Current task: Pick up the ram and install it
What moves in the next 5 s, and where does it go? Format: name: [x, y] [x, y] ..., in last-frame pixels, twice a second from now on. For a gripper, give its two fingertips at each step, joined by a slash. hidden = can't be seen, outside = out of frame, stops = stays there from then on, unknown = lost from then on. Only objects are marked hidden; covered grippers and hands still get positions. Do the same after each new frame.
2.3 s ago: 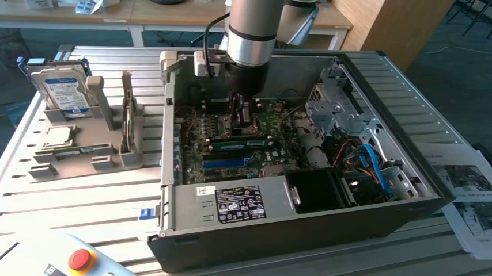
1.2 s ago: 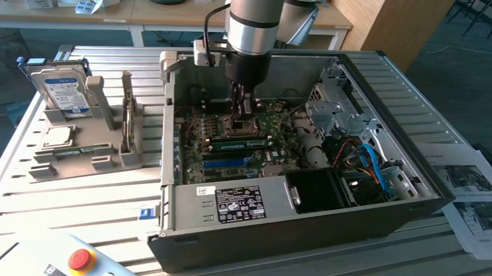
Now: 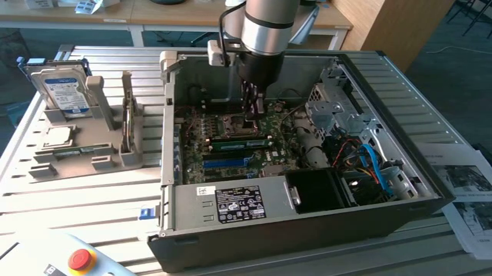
gripper: [245, 127]/[245, 127] [247, 127]/[247, 127] [247, 126]/[247, 126] [248, 122]/[248, 122] [249, 118]/[249, 118] [249, 118]/[249, 118] [250, 112]/[250, 113] stops

